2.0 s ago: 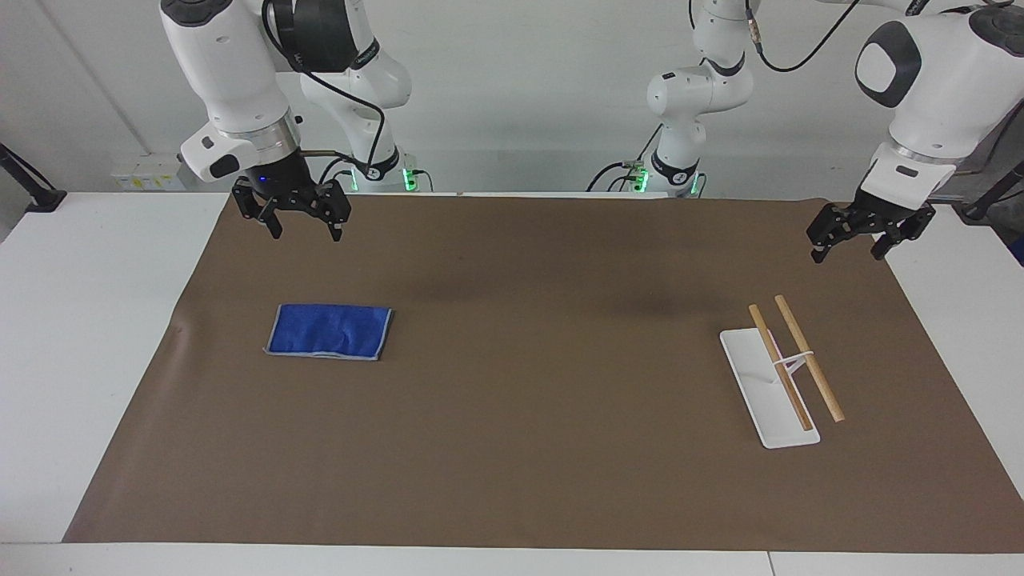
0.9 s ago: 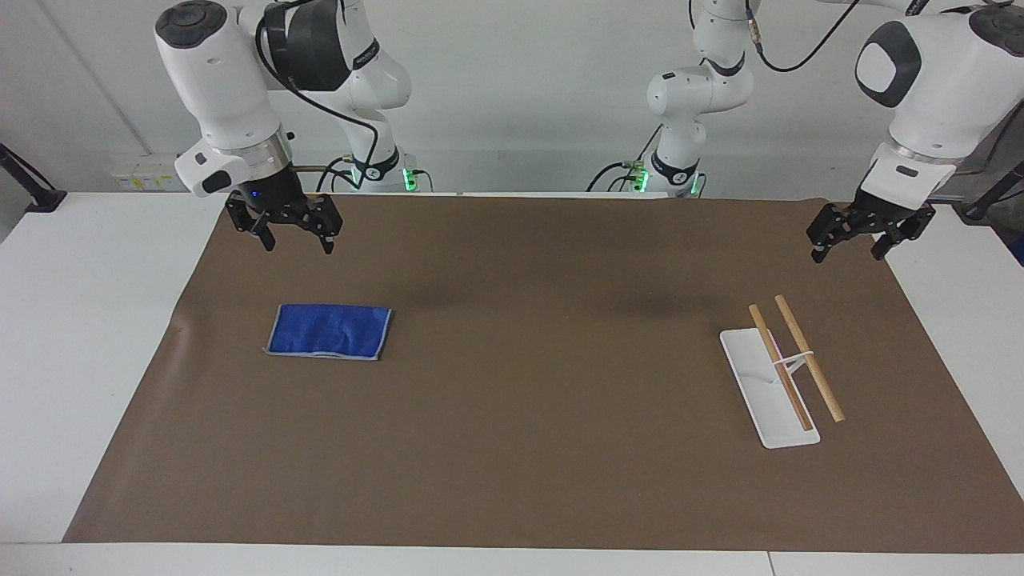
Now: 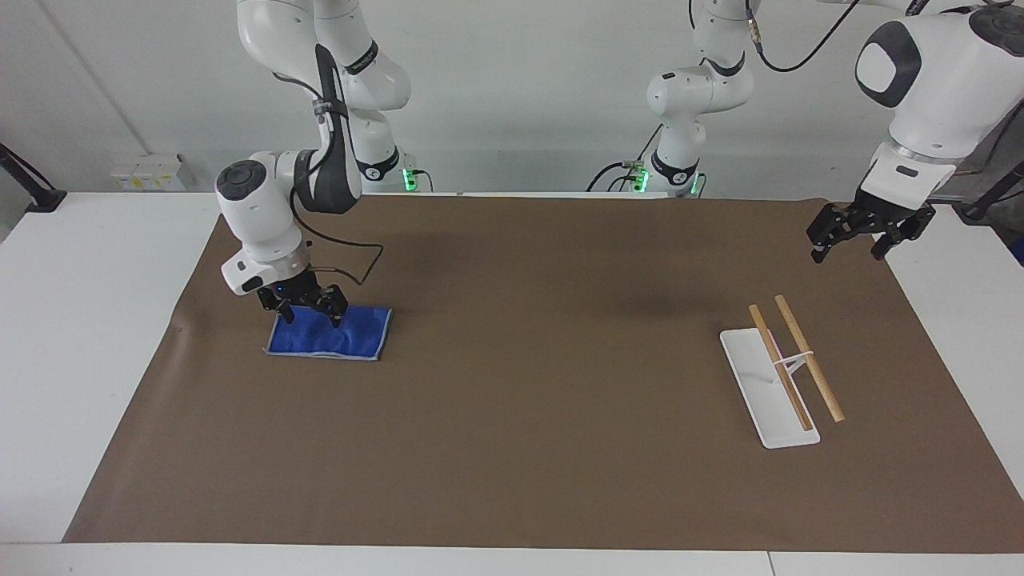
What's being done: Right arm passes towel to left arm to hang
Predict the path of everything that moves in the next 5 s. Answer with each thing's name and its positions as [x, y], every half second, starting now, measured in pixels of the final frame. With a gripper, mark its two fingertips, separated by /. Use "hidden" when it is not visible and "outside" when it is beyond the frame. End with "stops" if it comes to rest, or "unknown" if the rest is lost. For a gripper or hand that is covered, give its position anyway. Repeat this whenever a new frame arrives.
blue towel: [330, 331] [330, 331] [331, 332] [331, 333] [340, 329] [383, 317] [458, 298] [520, 287] [550, 284] stops
robot's left gripper: [819, 259]/[875, 255] [819, 259]/[875, 255] [819, 259]/[875, 255] [819, 259]/[875, 255] [819, 259]/[875, 255] [819, 259]/[875, 255] [819, 259]/[875, 255] [779, 257]/[825, 254] [727, 274]/[748, 265] [684, 285]/[682, 273] [623, 289]/[618, 279]
robot's right gripper: [291, 320]/[335, 323] [307, 337]/[348, 340] [312, 335]/[351, 337] [328, 338]/[338, 338] [324, 323]/[329, 324] [377, 310]/[383, 309] [444, 295]/[450, 294] [508, 282]/[512, 281] [543, 286]/[548, 285] stops

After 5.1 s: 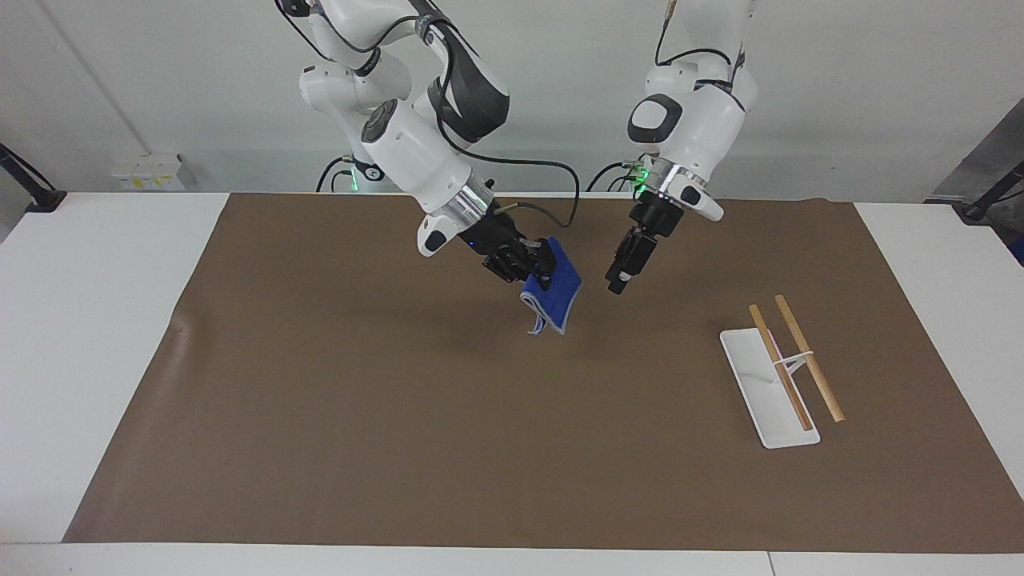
blue towel: [552, 286] [552, 286] [553, 286] [554, 286] [555, 286] [554, 288] [585, 306] [628, 331] [700, 343] [774, 347] [795, 346]
robot's left gripper: [614, 292]/[609, 281] [594, 284]/[587, 274] [582, 294]/[573, 284] [587, 301]/[573, 291] [587, 305]/[574, 296] [576, 307]/[574, 306] [587, 312]/[587, 312] [646, 335]/[646, 335] [768, 355]/[767, 355] [839, 352]/[839, 352] [880, 349]/[879, 349]
robot's right gripper: [543, 289]/[548, 288] [543, 289]/[548, 289] [543, 289]/[548, 289] [543, 289]/[548, 289] [543, 289]/[548, 289] [543, 289]/[548, 289] [541, 290]/[547, 290] [465, 298]/[497, 298] [382, 283]/[429, 289] [358, 268]/[408, 275] [356, 268]/[407, 274]

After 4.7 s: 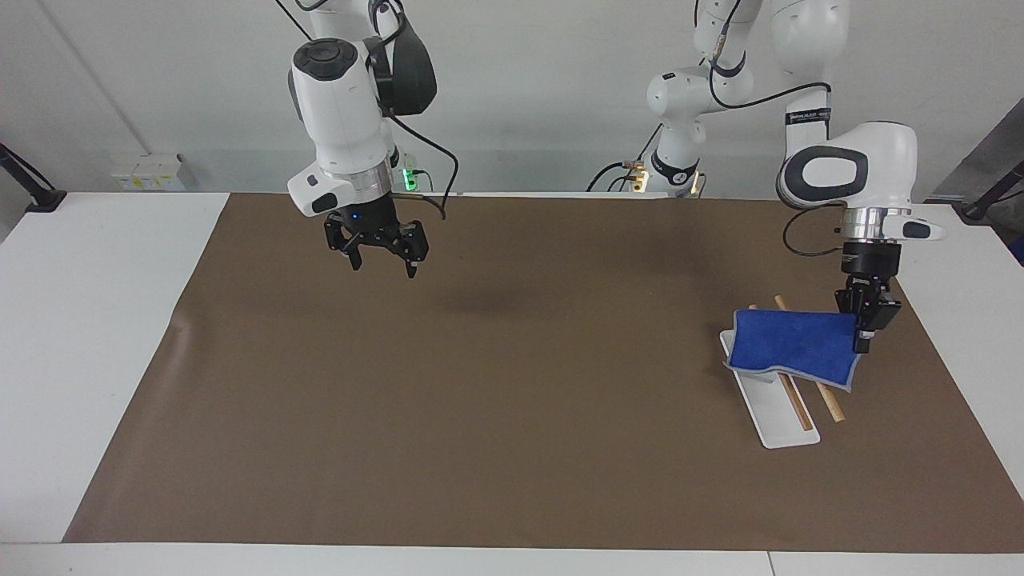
blue towel: [794, 346] [795, 347] [787, 346] [778, 347] stops
robot's left gripper: [864, 351]/[863, 351] [868, 350]/[867, 349] [843, 346]/[842, 345] [822, 342]/[821, 342] [807, 342]/[807, 341] [805, 341]/[805, 341] [804, 343]/[805, 339] [812, 345]/[814, 333] [836, 344]/[836, 335] [855, 328]/[863, 321] [883, 306]/[904, 299]
robot's right gripper: [359, 267]/[409, 274] [354, 268]/[405, 274] [332, 264]/[384, 270] [304, 244]/[358, 251] [291, 231]/[345, 239] [281, 230]/[334, 237] stops

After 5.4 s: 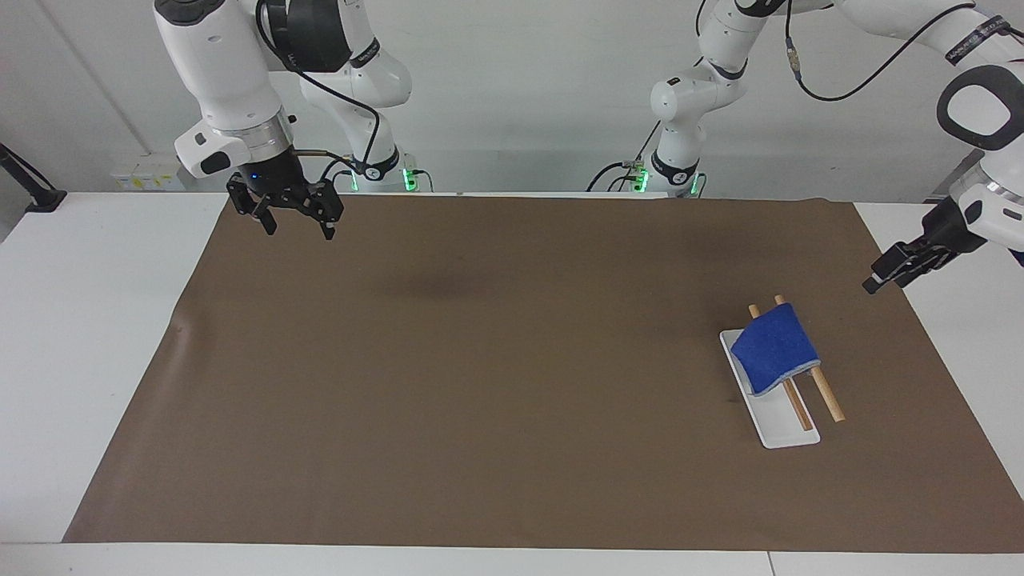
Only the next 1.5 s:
robot's left gripper: [870, 289]/[898, 283] [810, 278]/[845, 272] [816, 256]/[854, 250] [815, 243]/[865, 240]

